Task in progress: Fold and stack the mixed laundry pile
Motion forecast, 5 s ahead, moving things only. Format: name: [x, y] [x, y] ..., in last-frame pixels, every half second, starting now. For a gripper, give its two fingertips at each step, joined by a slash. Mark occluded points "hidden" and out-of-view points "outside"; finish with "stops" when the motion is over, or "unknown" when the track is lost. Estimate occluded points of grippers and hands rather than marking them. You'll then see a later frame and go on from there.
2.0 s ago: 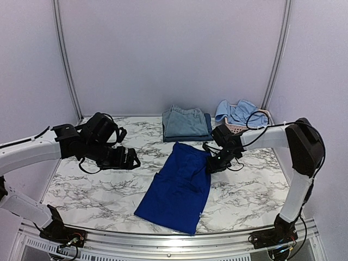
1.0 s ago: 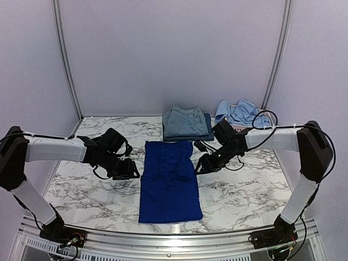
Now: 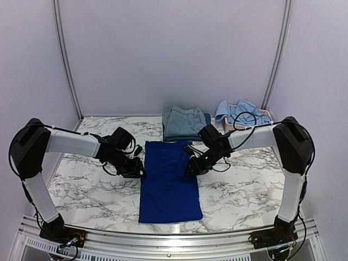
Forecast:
robot's left gripper: [140, 177]/[146, 176] [145, 177]/[145, 177] [147, 172]/[147, 172] [149, 141]/[153, 140] [150, 151]/[152, 151] [128, 123]/[146, 120] [126, 173]/[141, 169] [127, 220]/[136, 219] [137, 222]/[143, 221] [142, 221]/[142, 221] [142, 217]/[142, 217]
robot's right gripper: [184, 176]/[189, 175] [189, 174]/[189, 174] [194, 173]/[195, 173] [187, 143]/[189, 143] [188, 149]/[189, 149] [194, 123]/[208, 121] [200, 172]/[213, 173] [204, 213]/[211, 214] [199, 216]/[205, 218] [199, 218]/[199, 218] [199, 222]/[199, 222]

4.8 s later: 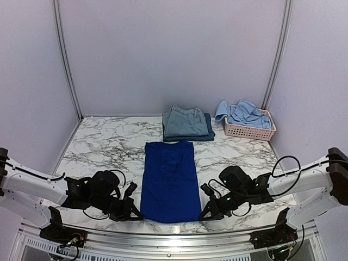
dark blue printed T-shirt: [170, 184] [171, 176] [171, 171] [172, 175] [170, 185] [171, 176] [173, 174] [174, 173] stops
robot's left gripper: [143, 219]/[143, 219] [142, 193]/[142, 193] [148, 167]/[148, 167] [147, 184]/[147, 184] [142, 175]/[142, 175] [146, 152]/[146, 152] [153, 149]/[153, 149] [146, 152]/[152, 150] [159, 144]/[167, 140] [155, 154]/[161, 149] [160, 155]/[167, 150]
robot's right gripper: [199, 219]/[199, 219] [200, 193]/[200, 193] [195, 162]/[195, 162] [195, 181]/[195, 181] [197, 181]/[197, 181] [201, 160]/[201, 160] [201, 156]/[201, 156] [203, 150]/[207, 152] [188, 143]/[192, 145] [186, 154]/[189, 156] [176, 161]/[179, 165]

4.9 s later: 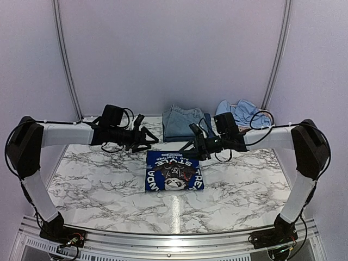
dark blue printed T-shirt: [174, 171] [174, 171] [165, 171] [161, 170] [161, 169] [165, 171] [166, 174] [174, 174] [209, 167] [218, 160] [191, 174]
robot's left gripper: [151, 148]/[158, 142] [154, 178]/[160, 173] [148, 147]/[159, 150] [175, 177]/[178, 186] [181, 188]/[182, 191] [189, 184]/[189, 184] [190, 185]/[190, 185] [185, 181]/[188, 190] [154, 153]/[169, 167] [137, 147]/[153, 156] [125, 147]/[143, 152]
robot's right gripper: [180, 152]/[184, 156] [182, 181]/[185, 185] [204, 157]/[208, 162] [207, 164]/[211, 169] [207, 171]/[212, 178] [189, 171]/[197, 182] [181, 164]/[185, 172] [183, 167]/[183, 167] [217, 152]/[217, 152] [240, 119]/[241, 119] [167, 176]/[169, 175]

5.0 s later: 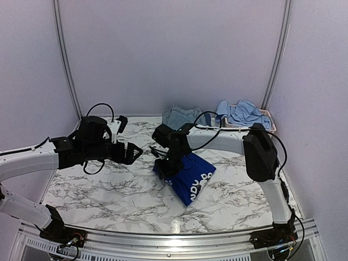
dark blue printed T-shirt: [186, 177] [179, 182] [172, 187] [168, 190] [168, 189] [169, 189] [170, 188] [169, 186] [172, 175] [177, 141] [182, 126]
robot's left gripper: [124, 146]/[142, 152] [132, 159]/[149, 160] [144, 179]/[152, 179] [136, 164]/[144, 162] [138, 176]/[148, 175] [138, 171]/[146, 170] [138, 169]/[148, 167] [147, 172]/[150, 171] [149, 158]/[149, 158] [158, 124]/[158, 124] [169, 99]/[169, 99]
robot's right gripper: [161, 177]/[165, 176] [178, 136]/[185, 138] [185, 183]/[191, 183] [197, 166]/[203, 167] [196, 176]/[202, 178] [192, 163]/[192, 163] [194, 172]/[201, 173] [188, 173]/[190, 173] [192, 157]/[192, 157] [199, 132]/[199, 132] [211, 103]/[211, 103]

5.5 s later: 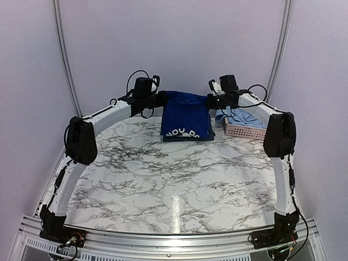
light blue shirt: [243, 115] [243, 115] [243, 115] [243, 115] [243, 115] [243, 115] [243, 116] [243, 118] [246, 117] [252, 99] [221, 70]
robot's left gripper: [166, 99]/[167, 99] [165, 103]/[167, 102] [146, 103]/[161, 98] [119, 92]/[137, 87] [102, 112]/[121, 108] [95, 116]/[115, 113] [98, 121]/[118, 118] [99, 122]/[119, 120] [99, 121]/[118, 119] [91, 118]/[111, 112] [85, 120]/[105, 113]
robot's right gripper: [207, 105]/[207, 105] [206, 106]/[206, 106] [205, 102]/[218, 103] [233, 80]/[249, 83] [249, 102]/[265, 105] [244, 117]/[258, 120] [242, 126]/[256, 127] [247, 132]/[262, 133] [258, 133]/[258, 133] [266, 81]/[266, 81] [238, 44]/[238, 44]

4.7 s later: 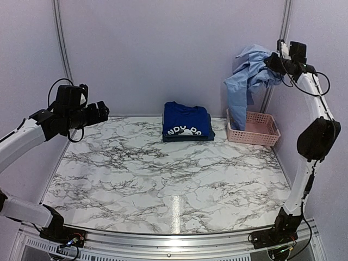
light blue shirt: [250, 79] [200, 63] [188, 150] [188, 152] [186, 152] [182, 150] [180, 161] [179, 171] [179, 171] [179, 171] [181, 168]
robot's left gripper: [88, 117]/[108, 110] [83, 123]/[102, 116] [89, 134]/[107, 130] [140, 167]/[158, 175] [160, 176]/[160, 176] [151, 140]/[151, 140] [140, 130]/[140, 130] [133, 165]/[133, 165] [120, 163]/[133, 158] [112, 171]/[129, 163] [129, 179]/[147, 175]
robot's right gripper: [264, 61]/[264, 61] [224, 31]/[224, 31] [230, 124]/[247, 126] [222, 160]/[234, 160] [209, 165]/[218, 169] [219, 148]/[219, 148] [226, 134]/[232, 134] [207, 174]/[216, 172] [174, 201]/[185, 188] [176, 197]/[186, 184] [180, 154]/[180, 154]

